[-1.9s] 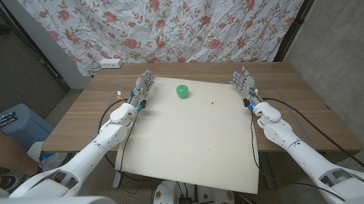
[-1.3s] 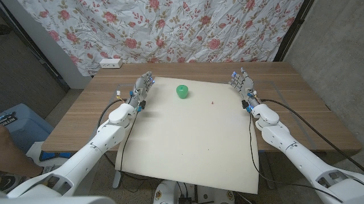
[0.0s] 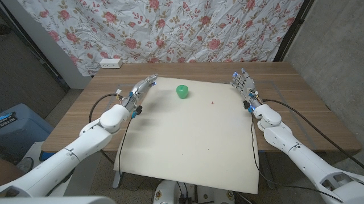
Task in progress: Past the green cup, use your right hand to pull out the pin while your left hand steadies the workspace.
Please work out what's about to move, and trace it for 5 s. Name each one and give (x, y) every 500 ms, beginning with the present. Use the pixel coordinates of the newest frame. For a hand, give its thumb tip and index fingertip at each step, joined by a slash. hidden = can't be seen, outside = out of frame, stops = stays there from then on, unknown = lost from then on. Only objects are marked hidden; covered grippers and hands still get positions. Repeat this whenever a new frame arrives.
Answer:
left robot hand: (155, 78)/(158, 74) (164, 83)/(165, 78) (172, 89)/(172, 82) (179, 97)/(180, 88) (186, 103)/(185, 95) (189, 110)/(190, 101) (190, 114)/(190, 106) (188, 117)/(189, 109) (188, 119)/(188, 111) stops
right robot hand: (242, 69)/(235, 73) (243, 69)/(235, 73) (243, 70)/(235, 74) (245, 69)/(237, 73) (246, 70)/(237, 73) (247, 69)/(238, 73) (247, 69)/(238, 72) (246, 69)/(237, 72) (243, 69)/(235, 72) (238, 69)/(231, 72) (229, 71)/(225, 72)

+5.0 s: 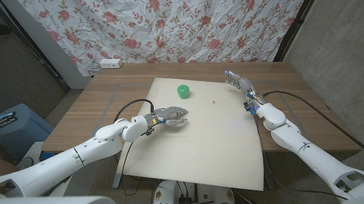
right robot hand: (229, 71)/(225, 72) (222, 77)/(222, 73) (217, 82)/(218, 73) (214, 87)/(216, 75) (214, 91)/(215, 79) (214, 94)/(216, 84) (214, 97)/(216, 87) (214, 100)/(216, 90) (214, 102)/(215, 92) (214, 104)/(214, 95) (214, 105)/(213, 97)

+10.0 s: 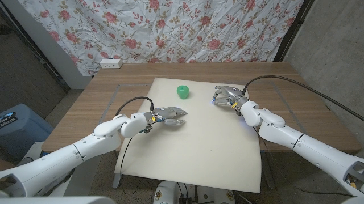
small red push pin: (213, 103) (213, 102) (214, 101) (214, 100) (214, 99) (215, 98) (216, 96) (216, 95) (217, 96) stops
right robot hand: (214, 103)/(213, 101) (213, 103)/(213, 101) (214, 102)/(214, 100) (214, 101)/(214, 99) (214, 100)/(214, 98) (215, 98)/(214, 96) (215, 97)/(215, 95) (216, 96)/(216, 94) (216, 96)/(217, 95) (217, 98)/(217, 96) (217, 99)/(217, 97)

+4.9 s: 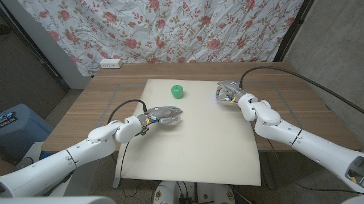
left robot hand: (180, 118)/(183, 111) (180, 116)/(183, 108) (180, 112)/(183, 104) (180, 106)/(182, 99) (180, 101)/(182, 93) (180, 97)/(181, 90) (180, 96)/(181, 87) (176, 93)/(177, 85) (170, 89)/(171, 82) (165, 85)/(165, 79) (161, 82)/(161, 77)
right robot hand: (217, 99)/(217, 97) (217, 100)/(217, 98) (216, 101)/(216, 99) (215, 102)/(215, 100) (214, 103)/(214, 101) (212, 104)/(213, 100) (210, 104)/(210, 96) (208, 102)/(210, 91) (208, 97)/(213, 87) (209, 93)/(215, 84) (212, 89)/(218, 82)

